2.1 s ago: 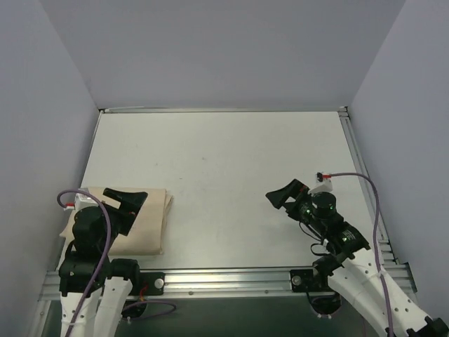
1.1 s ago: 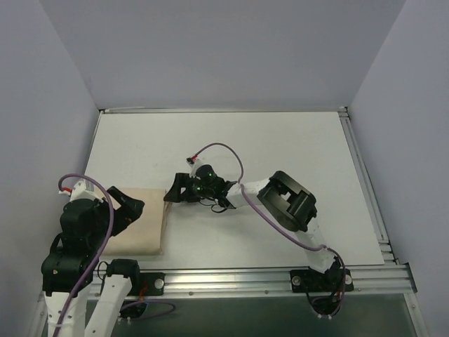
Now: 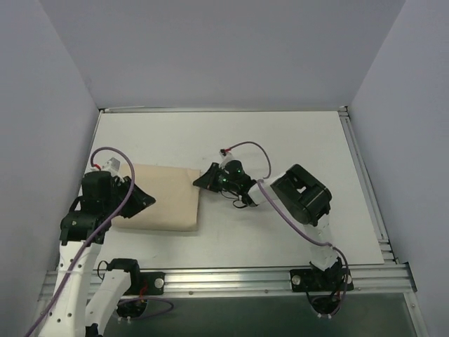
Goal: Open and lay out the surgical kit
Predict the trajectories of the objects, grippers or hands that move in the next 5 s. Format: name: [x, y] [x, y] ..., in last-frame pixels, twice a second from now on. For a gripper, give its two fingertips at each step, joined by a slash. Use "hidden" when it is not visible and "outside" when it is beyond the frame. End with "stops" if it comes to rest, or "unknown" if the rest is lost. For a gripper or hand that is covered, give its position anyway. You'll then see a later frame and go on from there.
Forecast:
beige cloth surgical kit wrap: [154, 197] [179, 191] [202, 185] [211, 179] [225, 169] [227, 154] [233, 152] stops
robot's left gripper: [151, 201]/[155, 199] [170, 206]/[170, 206] [175, 206]/[175, 206] [188, 184]/[188, 184] [202, 165]/[202, 165] [206, 150]/[206, 150] [187, 153]/[197, 145] [183, 148]/[199, 138] [187, 168]/[197, 165] [194, 165]/[201, 163] [204, 162]/[217, 161]
robot's right gripper: [196, 182]/[197, 183] [238, 188]/[240, 189] [233, 188]/[249, 191] [258, 176]/[260, 177] [243, 169]/[245, 169] [247, 155]/[249, 156] [259, 145]/[275, 151] [263, 157]/[281, 167] [267, 164]/[280, 172] [265, 169]/[274, 175] [267, 172]/[268, 173]

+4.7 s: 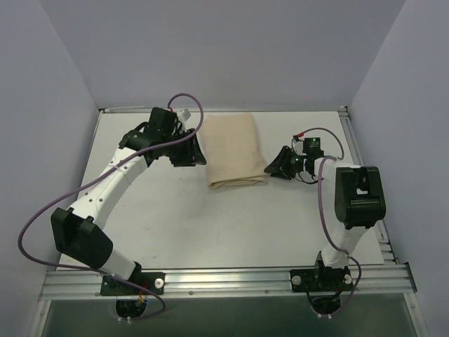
beige cloth surgical kit wrap: [233, 152] [233, 151] [233, 151] [233, 151] [232, 151] [215, 144] [192, 155] stops
robot's left gripper: [196, 164]/[206, 162] [214, 161]/[228, 163] [243, 167]/[258, 176] [238, 161]/[251, 167] [238, 154]/[238, 154] [163, 145]/[163, 145] [142, 188]/[155, 181] [145, 191]/[156, 186] [147, 192]/[156, 187] [143, 189]/[151, 184] [144, 192]/[151, 186]
robot's right gripper: [266, 170]/[271, 174] [266, 163]/[268, 164] [258, 151]/[260, 152] [257, 150]/[259, 152] [254, 144]/[264, 158] [240, 149]/[255, 153] [209, 163]/[228, 159] [186, 173]/[205, 163] [195, 175]/[207, 168] [194, 178]/[207, 171] [201, 175]/[203, 173]

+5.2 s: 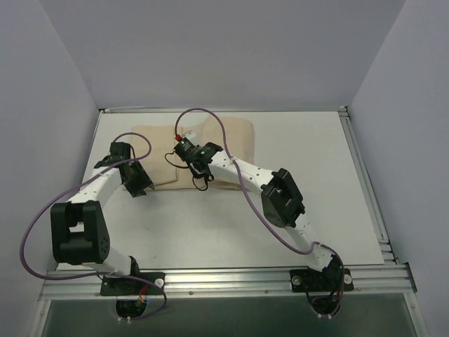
beige cloth surgical kit wrap: [191, 155] [203, 156] [219, 157] [219, 157] [219, 157] [219, 157] [219, 157] [235, 156] [247, 159] stops
robot's left gripper: [146, 193]/[153, 188] [151, 197]/[157, 193] [151, 189]/[160, 183] [162, 179]/[170, 175] [164, 180]/[173, 176] [165, 180]/[173, 176] [164, 180]/[173, 176] [163, 182]/[171, 179] [167, 173]/[178, 171] [174, 178]/[183, 178] [174, 177]/[174, 177]
robot's right gripper: [203, 172]/[205, 170] [273, 146]/[276, 147] [291, 162]/[311, 166] [255, 161]/[273, 160] [252, 167]/[266, 167] [254, 177]/[263, 176] [264, 172]/[267, 172] [355, 158]/[366, 163] [308, 146]/[335, 153] [292, 150]/[319, 156] [288, 150]/[315, 156]

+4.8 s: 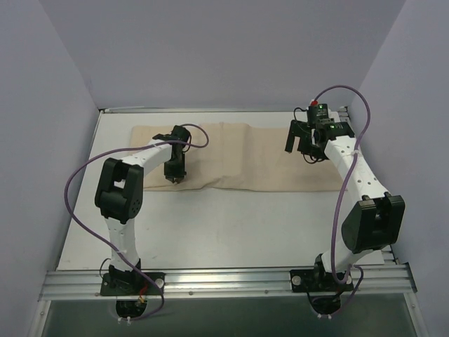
beige cloth surgical kit wrap: [247, 159] [241, 158] [227, 159] stops
robot's left gripper: [174, 181]/[178, 181] [138, 156]/[138, 156] [72, 164]/[88, 159] [132, 172]/[132, 172] [141, 189]/[141, 189] [140, 192]/[140, 192] [134, 176]/[135, 175] [146, 186]/[146, 186] [148, 185]/[148, 185] [143, 172]/[147, 170] [154, 168]/[158, 166]
robot's right gripper: [289, 151]/[316, 156] [284, 153]/[310, 157] [270, 156]/[296, 159] [294, 157]/[302, 159] [306, 180]/[310, 182] [309, 178]/[317, 182] [257, 122]/[271, 125] [267, 140]/[269, 141] [282, 152]/[284, 153] [252, 120]/[262, 122] [226, 124]/[239, 125]

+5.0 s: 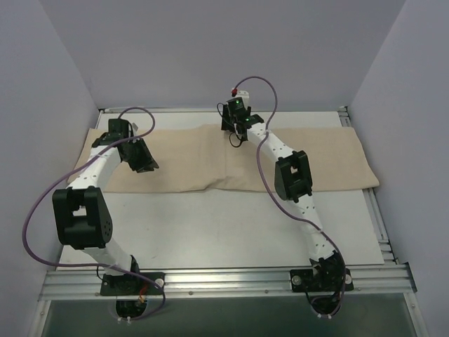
robot's left gripper: [154, 168]/[158, 166] [156, 170]/[160, 167] [157, 169]/[161, 167] [158, 168]/[161, 166] [158, 168]/[161, 166] [152, 166]/[155, 164] [144, 160]/[147, 157] [143, 162]/[147, 158] [138, 162]/[145, 157] [136, 178]/[145, 171] [139, 186]/[148, 178]
robot's right gripper: [226, 125]/[239, 126] [222, 122]/[233, 122] [220, 125]/[231, 124] [222, 126]/[226, 125] [221, 123]/[223, 123] [223, 123]/[225, 123] [220, 148]/[223, 148] [231, 183]/[239, 182] [243, 140]/[269, 143] [258, 126]/[282, 133] [266, 134]/[288, 142]

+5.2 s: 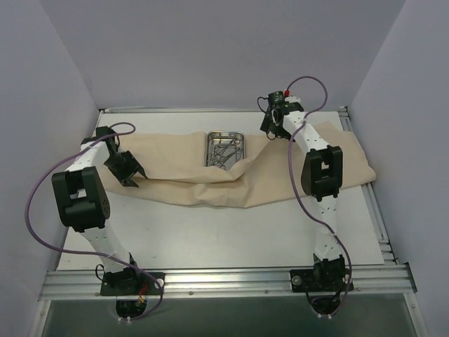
beige cloth surgical kit wrap: [227, 166] [227, 166] [227, 166] [227, 166] [227, 166] [227, 166] [227, 168] [228, 180] [228, 188] [227, 194] [226, 200]
robot's left gripper: [139, 186]/[147, 178] [143, 182]/[143, 182] [137, 174]/[137, 174] [138, 178]/[145, 172] [151, 182]/[158, 175] [154, 173]/[154, 173] [140, 179]/[140, 179] [138, 218]/[138, 218] [128, 216]/[136, 211] [162, 177]/[162, 177] [164, 171]/[164, 171]
robot's right gripper: [268, 132]/[290, 140] [271, 136]/[287, 141] [288, 137]/[290, 138] [298, 132]/[301, 133] [297, 138]/[299, 138] [299, 140]/[302, 140] [315, 158]/[318, 159] [327, 207]/[330, 209] [317, 196]/[337, 207] [293, 166]/[295, 167] [292, 163]/[294, 163]

